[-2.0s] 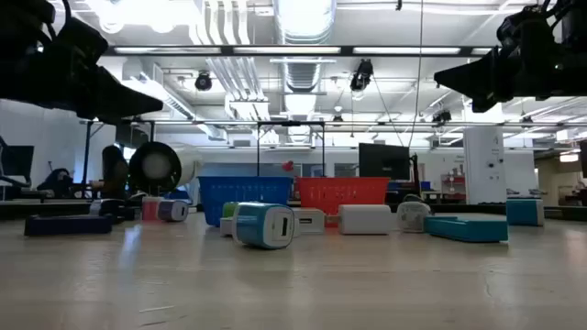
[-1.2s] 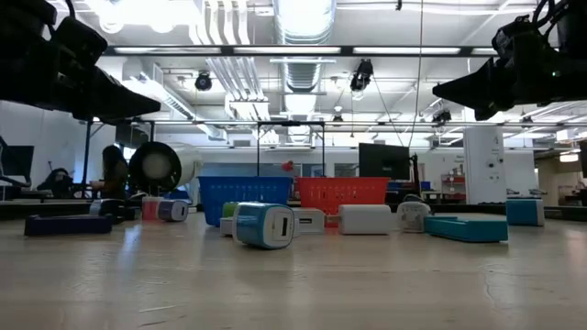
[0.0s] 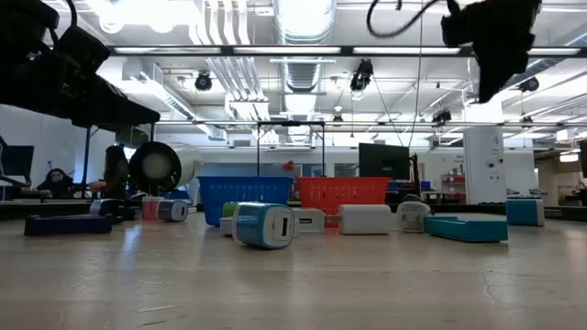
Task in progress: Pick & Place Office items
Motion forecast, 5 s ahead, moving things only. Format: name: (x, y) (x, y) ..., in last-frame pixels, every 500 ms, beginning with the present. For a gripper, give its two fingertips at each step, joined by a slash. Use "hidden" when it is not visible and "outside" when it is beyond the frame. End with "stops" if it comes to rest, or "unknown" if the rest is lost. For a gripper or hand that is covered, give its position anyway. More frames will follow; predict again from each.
teal and white wall charger: (525, 212) (525, 212) (525, 212) (524, 212) (522, 212) (476, 167) (435, 58) (444, 18) (454, 48) (454, 58) (440, 60)
robot's left gripper: (159, 117)/(159, 117) (159, 117)/(159, 117) (158, 119)/(158, 119) (158, 119)/(158, 119) (159, 120)/(159, 120) (159, 120)/(159, 120) (159, 120)/(159, 120) (161, 120)/(161, 120) (163, 113)/(163, 112) (165, 107)/(165, 107) (165, 104)/(165, 104)
robot's right gripper: (486, 104)/(487, 105) (517, 139)/(520, 143) (517, 174)/(524, 175) (519, 201)/(524, 202) (522, 218)/(525, 219) (478, 193)/(480, 197) (422, 46)/(418, 58) (439, 7)/(433, 17) (449, 44)/(443, 52) (451, 56)/(444, 65) (429, 57)/(428, 63)

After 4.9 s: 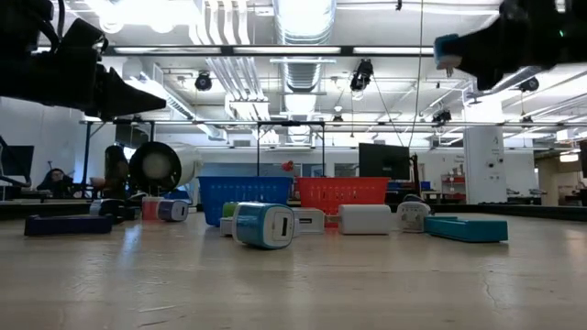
teal and white wall charger: (448, 51) (407, 93) (365, 140) (350, 171) hidden hidden hidden hidden hidden hidden hidden
robot's left gripper: (165, 103)/(165, 103) (164, 109)/(164, 109) (164, 112)/(164, 111) (163, 116)/(163, 116) (163, 116)/(163, 116) (163, 118)/(163, 118) (162, 119)/(162, 119) (163, 117)/(163, 117) (162, 119)/(162, 119) (165, 99)/(165, 99) (174, 36)/(174, 36)
robot's right gripper: (438, 51)/(435, 59) (401, 100)/(401, 102) (357, 144)/(356, 144) (349, 184)/(347, 182) (345, 192)/(342, 191) (338, 177)/(335, 177) outside/(353, 9) (424, 10)/(423, 10) (433, 42)/(432, 42) (437, 60)/(436, 60) (436, 61)/(436, 61)

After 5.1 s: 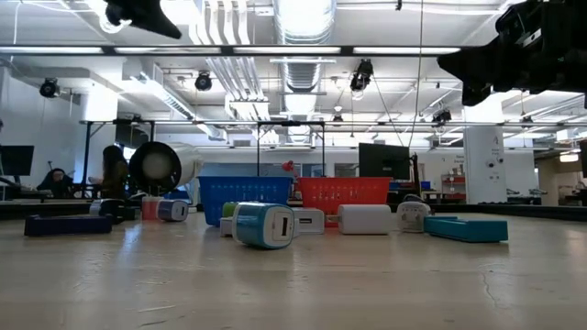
flat white rectangular device: hidden hidden hidden hidden hidden hidden hidden hidden (238, 102) (200, 35) (179, 36)
robot's left gripper: (181, 37)/(181, 37) (247, 118)/(247, 118) (261, 173)/(263, 172) (254, 192)/(264, 190) (247, 197)/(256, 199) (244, 209)/(252, 212) (245, 215)/(249, 217) (250, 200)/(253, 202) (249, 88)/(251, 84) (198, 35)/(197, 29) (182, 35)/(176, 25)
robot's right gripper: (436, 61)/(436, 61) (436, 61)/(436, 62) (436, 68)/(436, 68) stops

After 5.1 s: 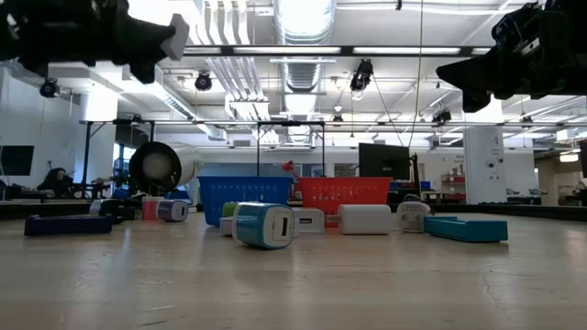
flat white rectangular device: (174, 37) (171, 76) (168, 85) (197, 62) (238, 126) hidden hidden hidden hidden hidden hidden
robot's left gripper: (182, 45)/(176, 36) (178, 82)/(172, 75) (176, 88)/(169, 82) (206, 73)/(205, 65) (244, 148)/(242, 144) (250, 198)/(248, 196) (253, 196)/(249, 192) (254, 87)/(245, 76) (184, 63)/(184, 63) (165, 89)/(165, 89) (167, 95)/(167, 95)
robot's right gripper: (435, 72)/(435, 72) (436, 72)/(435, 72) (436, 73)/(435, 73) (436, 72)/(435, 73) (436, 75)/(436, 75) (436, 75)/(436, 75) (436, 75)/(436, 75) (436, 73)/(435, 74) (432, 77)/(432, 78) (431, 79)/(431, 79) (427, 85)/(427, 86)

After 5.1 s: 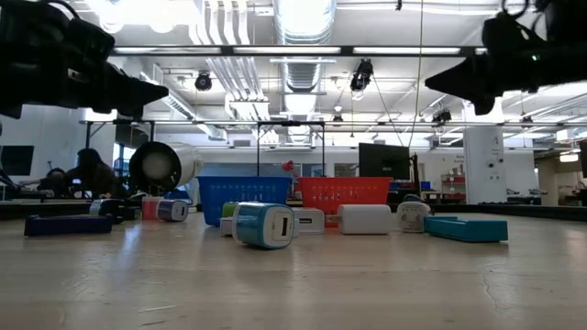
small gray wall charger: hidden hidden hidden hidden hidden hidden hidden (359, 43) (390, 56) (422, 69) (440, 80)
robot's left gripper: (168, 91)/(167, 91) (170, 93)/(169, 93) (167, 115)/(166, 114) (165, 121)/(165, 121) (165, 121)/(165, 121) (165, 121)/(165, 121) (165, 121)/(165, 121) (165, 121)/(164, 121) (165, 119)/(164, 119) (170, 120)/(170, 120) (170, 136)/(170, 136)
robot's right gripper: (423, 86)/(423, 86) (401, 128)/(401, 128) (359, 171)/(364, 171) (363, 190)/(379, 190) (367, 209)/(381, 208) (374, 213)/(380, 212) (318, 141)/(321, 145) (353, 45)/(353, 51) (418, 59)/(416, 65) (431, 76)/(430, 80) (429, 81)/(430, 85)

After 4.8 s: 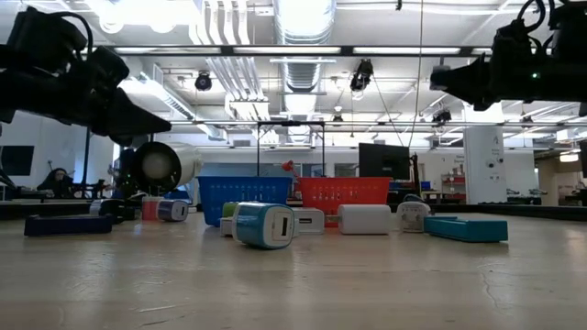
small gray wall charger: (441, 77) (437, 85) (418, 40) (357, 85) hidden hidden hidden hidden hidden hidden hidden
robot's right gripper: (430, 79)/(430, 83) (427, 87)/(428, 91) (412, 48)/(408, 55) (346, 94)/(347, 95) (333, 169)/(332, 166) (335, 189)/(333, 184) (327, 144)/(328, 142) outside (438, 20)/(438, 20) (450, 45)/(450, 45) (447, 53)/(447, 53)

